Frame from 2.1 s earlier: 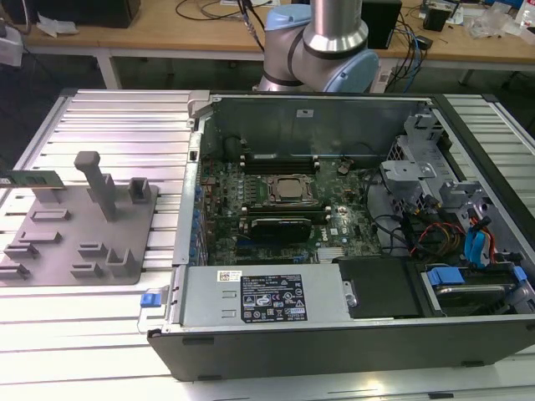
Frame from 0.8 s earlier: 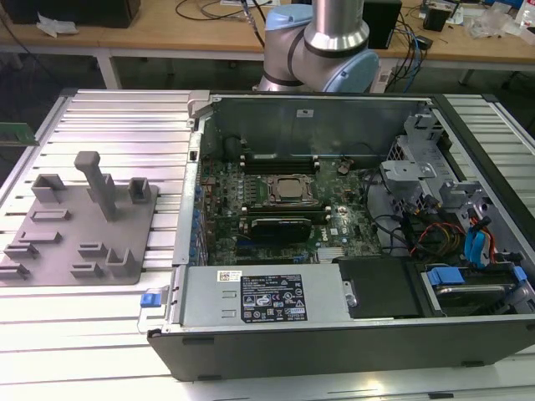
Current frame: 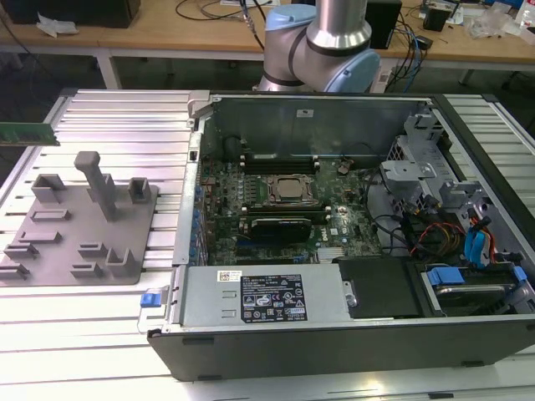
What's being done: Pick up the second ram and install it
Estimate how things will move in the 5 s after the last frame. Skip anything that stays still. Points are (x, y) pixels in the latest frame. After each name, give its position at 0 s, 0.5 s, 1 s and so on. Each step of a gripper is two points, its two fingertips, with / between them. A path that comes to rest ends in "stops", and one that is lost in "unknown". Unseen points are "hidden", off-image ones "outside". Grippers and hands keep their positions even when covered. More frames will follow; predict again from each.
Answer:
green RAM stick with white label: (0, 134) (11, 134) (34, 134) (59, 134) (87, 134) (114, 136) (141, 138) (167, 141) (193, 144) (218, 146) (246, 149)
gripper: outside outside (19, 150)/(19, 150) (48, 150)/(48, 150) (80, 150)/(80, 150) (107, 150)/(107, 150) (131, 152)/(131, 152) (157, 155)/(157, 155) (186, 158)/(186, 158) (206, 160)/(206, 160) (237, 162)/(237, 162)

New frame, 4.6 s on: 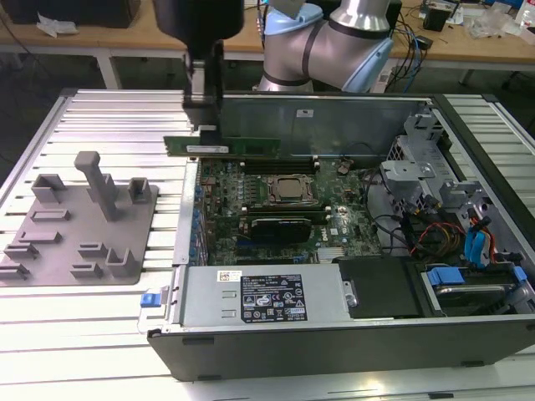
green RAM stick with white label: (222, 147) (252, 149) (274, 152) (291, 155) (291, 156) (290, 157) (290, 159) (289, 160) (287, 159) (286, 161) (286, 166)
gripper: (213, 160)/(213, 160) (243, 162)/(243, 162) (263, 163)/(263, 163) (278, 166)/(278, 166) (283, 167)/(283, 167) (282, 166)/(282, 166) (280, 168)/(280, 168) (278, 169)/(278, 169) (276, 168)/(276, 168) (275, 171)/(275, 171) (275, 176)/(275, 176)

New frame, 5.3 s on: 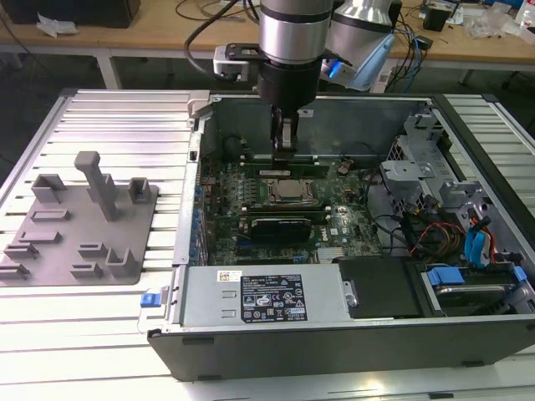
green RAM stick with white label: (286, 170) (285, 176) (285, 180) (285, 183) (284, 186) (284, 190) (284, 192) (284, 194) (284, 196) stops
gripper: (275, 180)/(275, 180) (275, 184)/(275, 184) (274, 192)/(274, 192) (274, 197)/(274, 197) (274, 199)/(274, 199) (274, 199)/(274, 199) (274, 199)/(274, 199) (274, 202)/(274, 202) (273, 205)/(273, 205) stops

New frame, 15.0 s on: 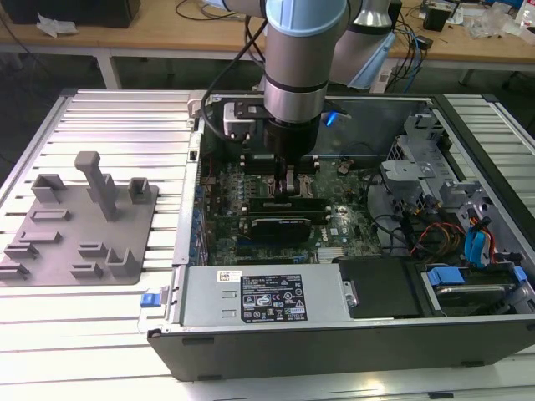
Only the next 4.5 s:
gripper: (278, 212)/(278, 212) (277, 213)/(277, 213) (277, 213)/(277, 213) (277, 215)/(277, 215) (277, 216)/(277, 216) (277, 217)/(277, 217) (277, 215)/(277, 218) (277, 212)/(278, 215) (281, 204)/(281, 207) (288, 204)/(289, 207)

